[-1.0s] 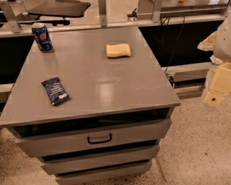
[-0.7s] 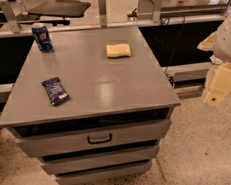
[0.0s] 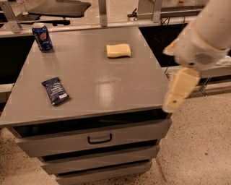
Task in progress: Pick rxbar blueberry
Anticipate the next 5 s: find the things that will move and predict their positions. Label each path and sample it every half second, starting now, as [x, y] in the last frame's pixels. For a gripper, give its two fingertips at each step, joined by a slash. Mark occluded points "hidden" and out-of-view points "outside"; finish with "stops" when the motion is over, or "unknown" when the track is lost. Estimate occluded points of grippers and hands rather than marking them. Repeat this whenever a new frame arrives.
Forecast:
dark blue RXBAR blueberry bar: [55, 91] [55, 91] [55, 91] [55, 91] [55, 91] [55, 91] [55, 91] [55, 91] [55, 91] [52, 91] [50, 83]
robot gripper with pale yellow fingers: [167, 110]/[164, 52] [110, 111]/[113, 56] [90, 109]/[95, 55] [84, 109]/[90, 56] [61, 105]/[71, 56] [42, 101]/[56, 59] [36, 103]/[54, 65] [40, 106]/[57, 72] [42, 105]/[58, 76] [45, 98]/[54, 84] [45, 88]/[52, 79]

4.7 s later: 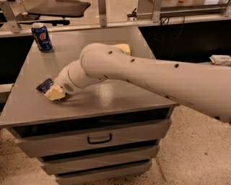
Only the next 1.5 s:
dark blue RXBAR blueberry bar: [51, 90] [49, 80] [50, 69] [53, 63]
robot gripper with pale yellow fingers: [46, 95]/[53, 86] [45, 85]/[51, 75] [46, 74]/[52, 64] [50, 67]/[55, 57]

